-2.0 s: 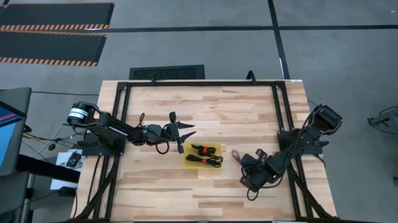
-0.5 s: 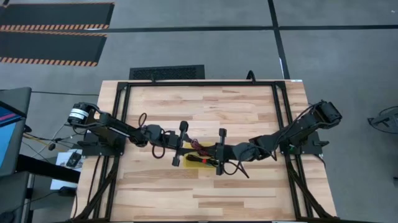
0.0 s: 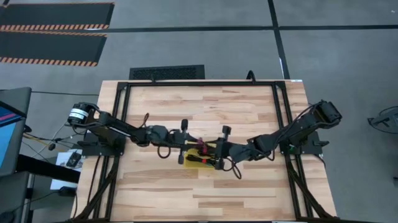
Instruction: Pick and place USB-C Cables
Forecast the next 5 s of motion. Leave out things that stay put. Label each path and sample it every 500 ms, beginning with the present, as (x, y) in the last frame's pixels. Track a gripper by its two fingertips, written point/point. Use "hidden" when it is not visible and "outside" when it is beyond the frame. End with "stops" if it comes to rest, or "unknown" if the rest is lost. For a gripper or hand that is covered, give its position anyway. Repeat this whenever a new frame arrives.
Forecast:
red and black cable bundle: (201, 146) (203, 143) (204, 148) (204, 147) (206, 148) (208, 150) (210, 153) (209, 155) (208, 155) (204, 155) (203, 154)
robot's left gripper: (204, 143)/(204, 143) (202, 141)/(202, 141) (203, 147)/(203, 148) (205, 143)/(205, 144) (206, 146)/(206, 146) (206, 146)/(206, 146) (206, 152)/(206, 152) (199, 152)/(199, 153) (205, 147)/(205, 153) (211, 140)/(211, 147) (207, 136)/(208, 142)
robot's right gripper: (205, 147)/(206, 144) (221, 130)/(224, 127) (223, 131)/(227, 128) (230, 133)/(233, 130) (234, 136)/(237, 132) (234, 136)/(237, 133) (234, 138)/(237, 135) (234, 140)/(237, 137) (234, 140)/(237, 137) (235, 144)/(237, 141) (235, 146)/(237, 142)

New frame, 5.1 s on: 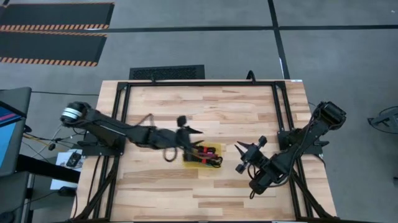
robot's left gripper: (203, 133)/(204, 140) (183, 122)/(185, 128) (185, 124)/(186, 130) (175, 116)/(177, 122) (164, 114)/(165, 121) (162, 116)/(163, 120) (162, 114)/(162, 114) (154, 114)/(154, 114) (154, 117)/(154, 117) (146, 115)/(146, 115) (147, 116)/(147, 116)
robot's right gripper: (234, 145)/(237, 142) (229, 143)/(232, 140) (210, 160)/(210, 158) (223, 150)/(223, 149) (236, 138)/(236, 138) (243, 137)/(243, 137) (245, 135)/(245, 135) (250, 133)/(250, 133) (255, 130)/(255, 130) (255, 131)/(255, 131) (253, 135)/(253, 135)

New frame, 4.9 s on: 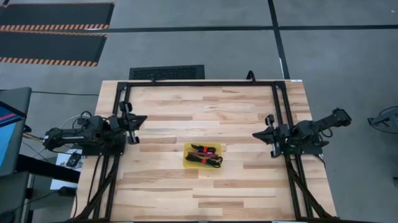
robot's left gripper: (147, 116)/(147, 116) (145, 108)/(145, 108) (146, 105)/(146, 105) (151, 112)/(151, 112) (154, 122)/(154, 122) stops
robot's right gripper: (253, 135)/(253, 135) (251, 136)/(251, 136) (250, 128)/(250, 128) (249, 132)/(249, 132) stops

